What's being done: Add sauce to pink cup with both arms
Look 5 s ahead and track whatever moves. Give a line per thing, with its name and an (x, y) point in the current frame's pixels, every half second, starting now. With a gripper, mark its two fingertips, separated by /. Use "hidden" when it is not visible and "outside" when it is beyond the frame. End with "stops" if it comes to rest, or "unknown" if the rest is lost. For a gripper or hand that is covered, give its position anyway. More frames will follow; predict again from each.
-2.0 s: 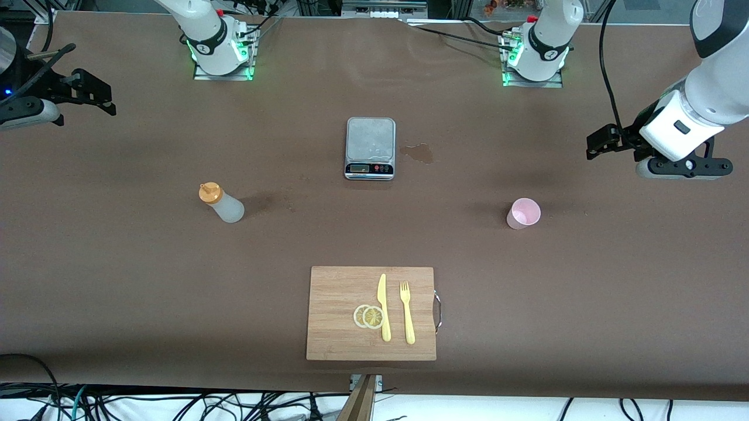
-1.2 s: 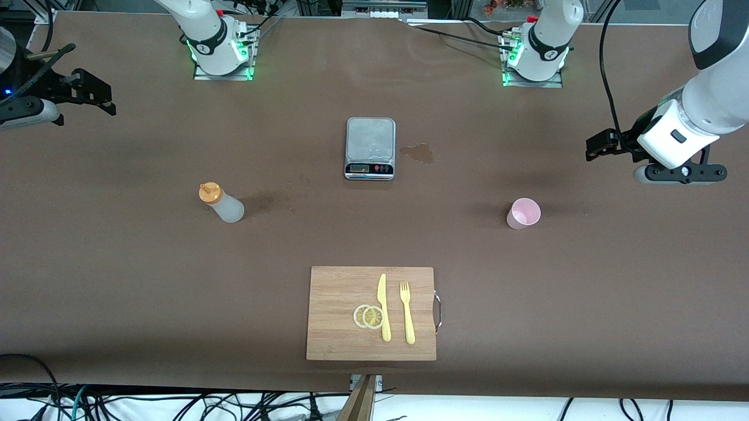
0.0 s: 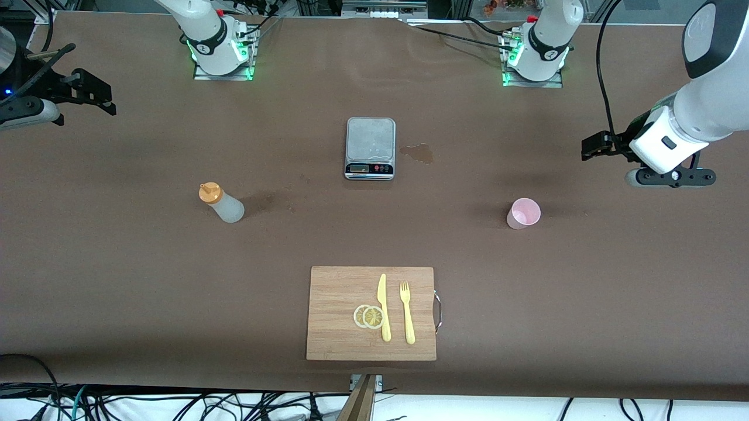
pink cup: (523, 213) (523, 213) (523, 213) (523, 213) (519, 210) (483, 185) (401, 136) (370, 129) stops
robot's left gripper: (585, 155)/(626, 156) (568, 176)/(608, 177) (540, 210)/(575, 213) (525, 208)/(552, 211) (532, 210)/(536, 210) (500, 187)/(502, 187) (412, 128)/(413, 128) (380, 127)/(381, 127) (373, 132)/(390, 129) (401, 120)/(438, 113) (490, 154)/(531, 155)

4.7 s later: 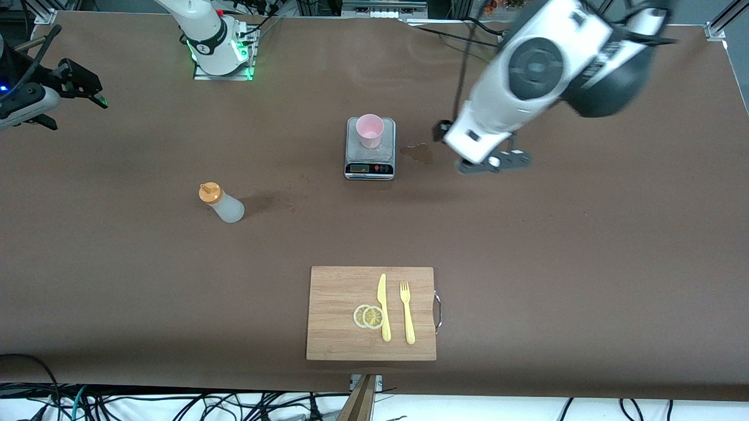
robot's left gripper: (443, 137)/(484, 132) (538, 160)/(581, 165) (610, 168)/(656, 168) (621, 159)/(668, 164) stops
robot's right gripper: (56, 124)/(103, 106) (77, 136)/(116, 107) (113, 171)/(134, 134) (137, 188)/(145, 150) (174, 211)/(173, 177) (202, 217)/(200, 185) (216, 216)/(214, 186) (228, 216)/(226, 186) (238, 216)/(237, 186) (247, 209)/(246, 188) (253, 200)/(251, 191)

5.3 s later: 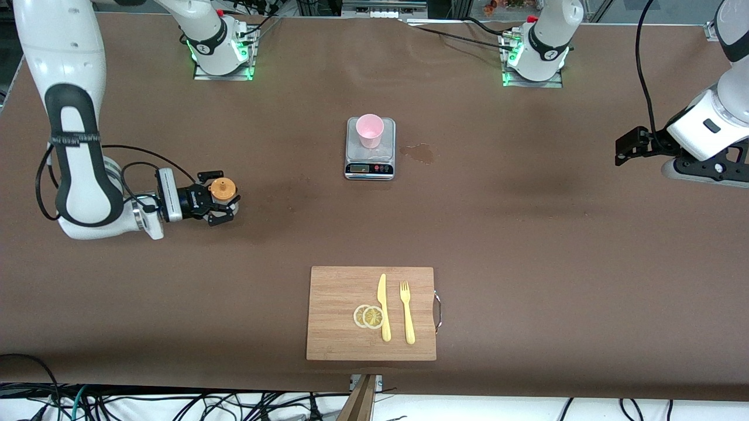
sauce bottle with orange cap: (225, 195) (250, 179) (291, 161) (316, 146) (323, 135) (323, 129) (322, 126) (322, 123) (323, 124) (322, 126) (299, 141)
robot's right gripper: (246, 196)/(244, 189) (263, 184)/(261, 177) (299, 168)/(298, 161) (322, 151)/(322, 144) (328, 142)/(329, 135) (327, 133)/(327, 126) (322, 132)/(322, 125) (321, 131)/(321, 124) (322, 132)/(322, 125) (325, 132)/(325, 125) (302, 148)/(302, 140)

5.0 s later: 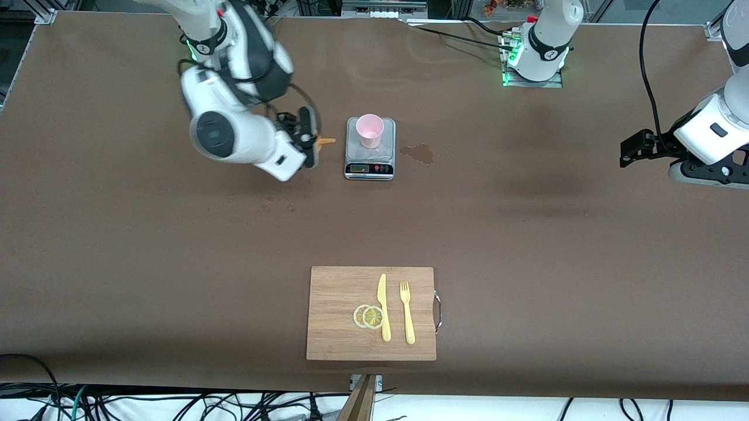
sauce bottle with orange cap: (297, 143) (212, 164) (209, 180) (217, 191) (227, 192) stops
robot's left gripper: (623, 163)/(669, 168) (619, 162)/(665, 168) (619, 162)/(665, 168) (619, 162)/(665, 168) (619, 162)/(665, 168) (619, 162)/(665, 168) (619, 162)/(665, 168) (619, 162)/(665, 168) (619, 162)/(665, 167) (617, 161)/(663, 167) (573, 144)/(613, 155)
robot's right gripper: (298, 150)/(298, 142) (232, 170)/(230, 162) (218, 181)/(216, 174) (233, 187)/(231, 180) (243, 190)/(240, 177) (226, 201)/(221, 173) (195, 204)/(187, 176) (136, 194)/(129, 158) (86, 167)/(100, 127) (66, 132)/(107, 107) (59, 121)/(106, 108)

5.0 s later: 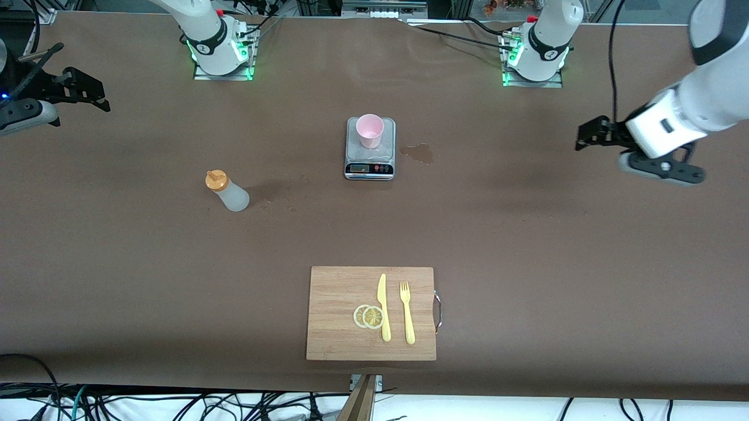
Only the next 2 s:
robot's left gripper: (578, 146)/(619, 156) (583, 150)/(626, 160) (588, 150)/(632, 160) stops

